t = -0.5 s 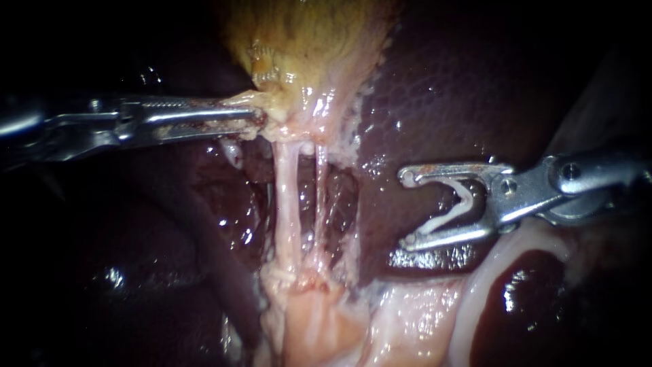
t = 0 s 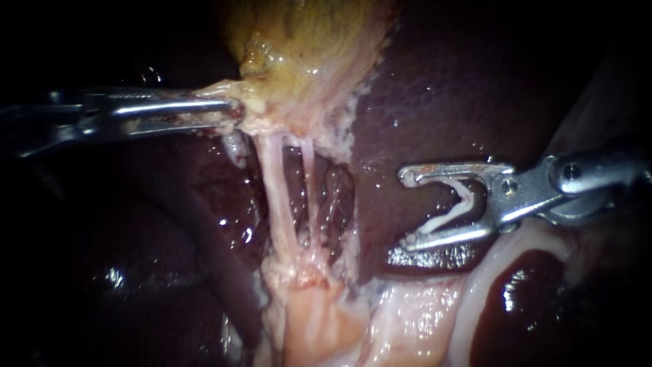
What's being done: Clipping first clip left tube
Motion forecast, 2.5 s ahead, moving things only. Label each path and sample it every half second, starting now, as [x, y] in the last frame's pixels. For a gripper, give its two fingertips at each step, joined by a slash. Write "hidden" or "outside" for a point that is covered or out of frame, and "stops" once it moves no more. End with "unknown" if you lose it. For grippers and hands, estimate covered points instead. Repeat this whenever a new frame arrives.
white surgical clip: [444, 207] [394, 234] [321, 253] [300, 241] [268, 259] [257, 286]
thick pale tube: [277, 199] [268, 200] [268, 200] [268, 198] [263, 202] [256, 213]
thin pink tube: [312, 197] [304, 196] [304, 196] [300, 194] [293, 197] [295, 205]
left gripper: [244, 106]/[240, 121] [224, 110]/[219, 128] [224, 111]/[219, 129] [225, 114]/[221, 131] stops
right gripper: [400, 176]/[401, 246] [349, 202]/[347, 278] [284, 222]/[279, 295] [266, 212]/[261, 279] [232, 231]/[228, 293] [217, 262]/[216, 318]

